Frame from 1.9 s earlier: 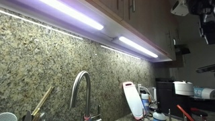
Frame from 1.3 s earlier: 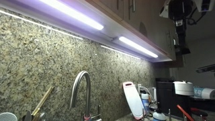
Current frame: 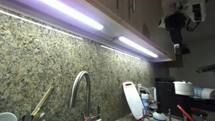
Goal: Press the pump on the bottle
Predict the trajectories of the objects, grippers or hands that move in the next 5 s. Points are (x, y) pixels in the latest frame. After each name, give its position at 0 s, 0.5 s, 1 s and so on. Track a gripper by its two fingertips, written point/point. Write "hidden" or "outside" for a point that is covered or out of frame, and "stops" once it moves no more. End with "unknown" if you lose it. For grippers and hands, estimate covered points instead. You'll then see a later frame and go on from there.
gripper: (178, 54)/(178, 54) (178, 55)/(178, 55) (182, 65)/(182, 65) (182, 71)/(182, 71) (184, 75)/(184, 75) (195, 80)/(195, 80) (194, 84)/(193, 84) (192, 87)/(192, 87) (197, 89)/(197, 89) (202, 93)/(202, 93) (202, 93)/(202, 93)

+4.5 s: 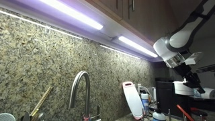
gripper: (202, 93)/(202, 93) (202, 93)/(202, 94) (201, 101)/(201, 101) (191, 106)/(191, 106) (181, 107)/(181, 108) (171, 104)/(171, 105) (166, 104)/(166, 104) (167, 104)/(166, 105) (166, 104)/(166, 104) (162, 101)/(162, 101) (158, 99)/(158, 99)

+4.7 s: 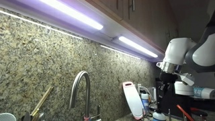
gripper: (160, 100)/(160, 100) (156, 97)/(156, 97) (155, 94)/(155, 94) (155, 95)/(155, 95) (156, 96)/(155, 96) (156, 96)/(156, 96) (156, 98)/(156, 98) (157, 99)/(157, 99) stops

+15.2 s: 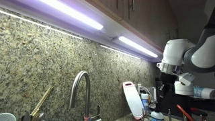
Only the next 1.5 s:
gripper: (161, 100)/(161, 100) (167, 102)/(167, 102) (171, 105)/(171, 105) (180, 104)/(180, 104)

